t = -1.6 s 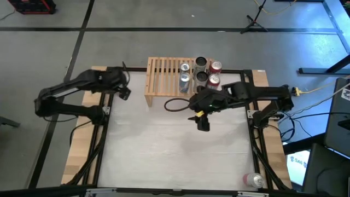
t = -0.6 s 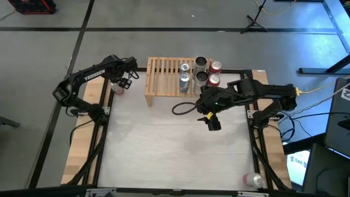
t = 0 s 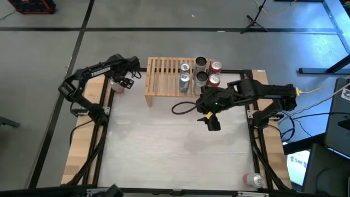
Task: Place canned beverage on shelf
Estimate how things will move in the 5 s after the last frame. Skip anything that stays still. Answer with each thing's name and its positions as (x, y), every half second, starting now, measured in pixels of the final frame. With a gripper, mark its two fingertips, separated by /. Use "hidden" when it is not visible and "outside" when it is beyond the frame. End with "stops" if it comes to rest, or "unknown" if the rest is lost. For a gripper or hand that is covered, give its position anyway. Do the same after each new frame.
silver and red beverage can: (117, 87) (119, 88) (120, 90) (121, 90) (121, 92) (124, 97) (123, 103) stops
robot's left gripper: (110, 78)/(119, 84) (113, 82)/(122, 88) (115, 84)/(125, 89) (113, 81)/(124, 85) (112, 83)/(122, 88) (119, 86)/(128, 91) (121, 90)/(132, 93) (115, 105)/(126, 107) (115, 107)/(126, 108) (117, 107)/(128, 108) (119, 105)/(128, 106)

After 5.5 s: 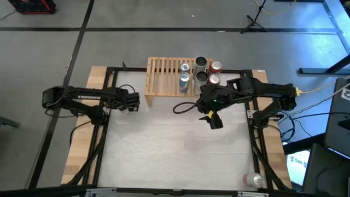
silver and red beverage can: (124, 103) hidden (138, 94) (144, 102) (146, 107) (150, 111) (151, 106) (151, 106) (155, 124) (146, 131) (146, 135)
robot's left gripper: (121, 106)/(130, 107) (125, 97)/(133, 99) (132, 96)/(138, 103) (143, 103)/(145, 114) (143, 105)/(145, 117) (147, 108)/(148, 120) (148, 104)/(150, 116) (147, 104)/(150, 117) (131, 114)/(129, 127) stops
robot's right gripper: (199, 119)/(197, 107) (199, 119)/(197, 107) (187, 116)/(188, 105) (157, 112)/(160, 102) (151, 116)/(154, 105) (146, 106)/(152, 92) (145, 105)/(150, 94) (145, 105)/(149, 96) (149, 127)/(151, 115) (140, 136)/(141, 125) (139, 139)/(140, 129)

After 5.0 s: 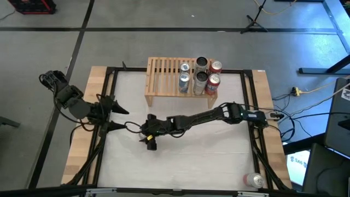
robot's left gripper: (129, 114)/(127, 127) (129, 114)/(127, 127) (129, 114)/(127, 127) (129, 114)/(127, 127) (129, 115)/(127, 128) (130, 120)/(129, 132) (134, 124)/(136, 135) (138, 116)/(142, 126) (140, 122)/(143, 131) (139, 128)/(141, 138) (140, 129)/(141, 139)
robot's right gripper: (139, 139)/(140, 129) (140, 140)/(141, 129) (140, 141)/(141, 129) (140, 141)/(142, 127) (139, 136)/(140, 121) (161, 140)/(162, 125) (156, 156)/(157, 142) (151, 157)/(151, 143) (151, 152)/(152, 139) (154, 148)/(156, 135) (153, 141)/(155, 129)

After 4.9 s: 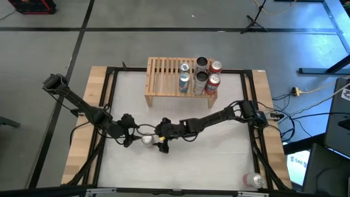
silver and red beverage can: (148, 140) (148, 138) (148, 138) (148, 138) (148, 138) (150, 131) (157, 113) (161, 93) (165, 83) (165, 74) (168, 74)
robot's left gripper: (140, 128)/(142, 138) (139, 132)/(140, 142) (141, 129)/(139, 141) (145, 131)/(145, 143) (148, 132)/(148, 144) (151, 134)/(150, 144) (159, 111)/(160, 122) (159, 85)/(162, 96) (164, 76)/(166, 85) (164, 66)/(166, 76) (168, 68)/(170, 77)
robot's right gripper: (152, 143)/(155, 131) (154, 136)/(157, 124) (164, 142)/(165, 128) (169, 148)/(172, 134) (169, 147)/(172, 133) (172, 145)/(175, 131) (191, 133)/(193, 118) (204, 128)/(205, 112) (211, 123)/(213, 107) (214, 115)/(219, 100) (214, 115)/(219, 101)

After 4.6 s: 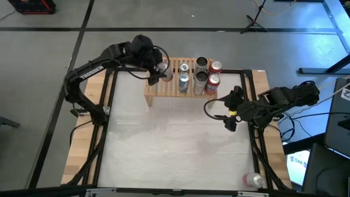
robot's left gripper: (164, 65)/(166, 75) (169, 70)/(171, 78) (170, 70)/(171, 79) (170, 68)/(171, 80) (171, 66)/(171, 77) (170, 55)/(172, 68) (157, 71)/(160, 85) (152, 91)/(153, 106) (142, 108)/(139, 122) (142, 118)/(138, 133) (143, 118)/(138, 133)
robot's right gripper: (214, 115)/(219, 100) (214, 115)/(219, 101) (214, 114)/(219, 100) (214, 114)/(219, 99) (214, 113)/(219, 99) (214, 116)/(218, 101) (214, 120)/(218, 105) (209, 126)/(211, 112) (204, 141)/(209, 129) (229, 180)/(237, 167) (251, 185)/(259, 172)

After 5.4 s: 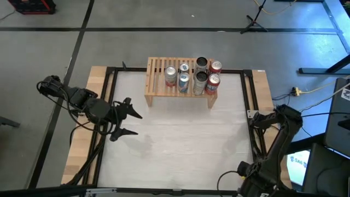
silver and red beverage can: hidden hidden hidden hidden (187, 142) (173, 137) (169, 139) (170, 141) (168, 139) hidden hidden
robot's left gripper: (143, 119)/(138, 133) (142, 119)/(138, 133) (142, 118)/(138, 133) (142, 118)/(138, 133) (142, 123)/(139, 137) (153, 130)/(151, 142) (160, 134)/(160, 141) (163, 138)/(163, 141) (163, 139)/(163, 142) (147, 140)/(147, 143) (144, 138)/(143, 140)
robot's right gripper: (256, 188)/(264, 174) (254, 189)/(260, 175) (253, 187)/(258, 174) (230, 179)/(235, 169) (190, 145)/(194, 136) (179, 144)/(182, 135) (173, 143)/(176, 134) (172, 143)/(175, 134) (164, 139)/(168, 130) stops

